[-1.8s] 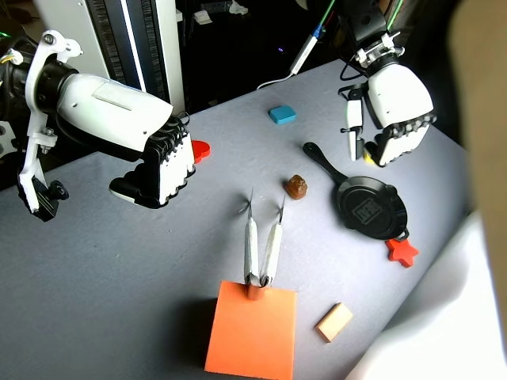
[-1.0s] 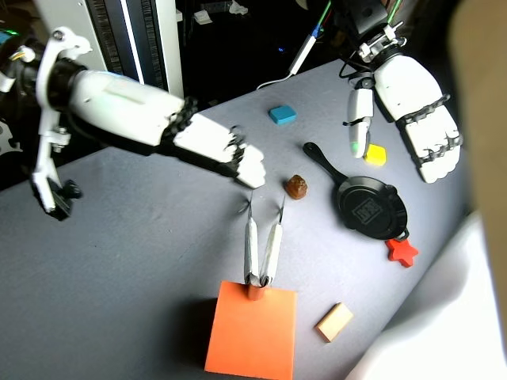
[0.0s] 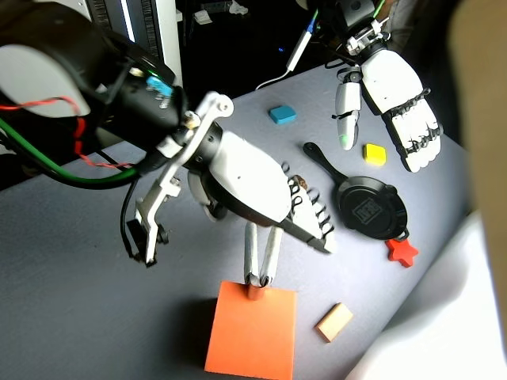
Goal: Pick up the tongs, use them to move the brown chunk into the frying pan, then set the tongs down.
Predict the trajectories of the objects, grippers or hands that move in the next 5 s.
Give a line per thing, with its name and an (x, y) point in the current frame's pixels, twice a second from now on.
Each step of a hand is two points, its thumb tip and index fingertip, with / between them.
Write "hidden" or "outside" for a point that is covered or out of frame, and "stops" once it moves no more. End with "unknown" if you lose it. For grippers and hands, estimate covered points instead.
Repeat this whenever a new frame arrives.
white-handled metal tongs: (264, 241) (264, 241) (264, 241) (264, 241) (264, 241) (264, 238) (264, 234) (265, 230) (263, 213) (266, 195) (273, 182)
orange box: (251, 331) (251, 331) (251, 331) (251, 331) (251, 331) (247, 331) (241, 331) (235, 332) stops
left robot hand: (216, 217)/(327, 230) (216, 233)/(320, 256) (220, 249)/(319, 272) (225, 258)/(320, 277) (228, 263)/(322, 279) (233, 260)/(312, 275) (238, 255)/(298, 269) (242, 250)/(285, 263) (243, 224)/(282, 244) (249, 200)/(283, 225) (256, 189)/(288, 213)
right robot hand: (346, 149)/(414, 171) (338, 147)/(400, 169) (334, 149)/(394, 169) (334, 149)/(394, 169) (334, 149)/(394, 167) (336, 148)/(395, 165) (337, 147)/(397, 163) (339, 146)/(399, 161) (343, 146)/(401, 158) (346, 145)/(404, 156) (349, 145)/(407, 156)

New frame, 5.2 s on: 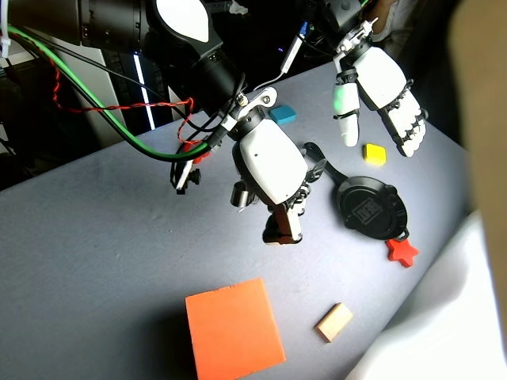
white-handled metal tongs: (277, 179) (275, 185) (273, 189) (271, 191) (263, 199) (264, 197) (268, 195) (270, 194) (271, 193) (271, 194) (266, 192)
left robot hand: (258, 188)/(292, 210) (256, 193)/(285, 215) (254, 196)/(284, 219) (252, 197)/(281, 222) (244, 206)/(272, 230) (245, 205)/(274, 228) (247, 201)/(279, 225) (248, 199)/(282, 224) (250, 199)/(284, 222) (248, 200)/(278, 222) (244, 194)/(263, 219)

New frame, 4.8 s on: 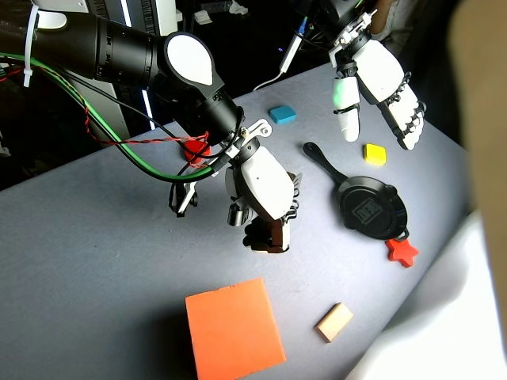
white-handled metal tongs: (269, 195) (260, 187) (249, 192) (293, 200) (337, 209) (343, 213) (341, 211) (322, 200) (273, 190) (257, 190) (249, 193)
brown chunk: (291, 184) (294, 192) (285, 199) hidden hidden hidden (369, 213) stops
left robot hand: (246, 201)/(272, 223) (242, 183)/(250, 212) (230, 184)/(236, 214) (275, 195)/(284, 222) (320, 205)/(331, 230) (324, 209)/(338, 236) (321, 208)/(340, 237) (300, 197)/(325, 231) (249, 185)/(276, 223) (234, 185)/(258, 221) (228, 188)/(248, 221)

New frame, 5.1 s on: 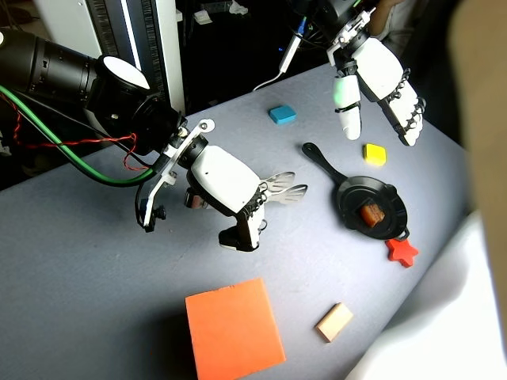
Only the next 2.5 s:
white-handled metal tongs: (248, 193) (245, 203) (242, 213) (239, 220) (236, 215) (232, 209)
left robot hand: (227, 188)/(246, 221) (220, 193)/(247, 222) (214, 198)/(248, 223) (203, 198)/(240, 220) (170, 177)/(199, 199) (138, 156)/(157, 179)
right robot hand: (353, 139)/(410, 145) (353, 139)/(410, 145) (353, 139)/(409, 145) (350, 140)/(402, 146) (333, 145)/(371, 152) (316, 150)/(339, 158)

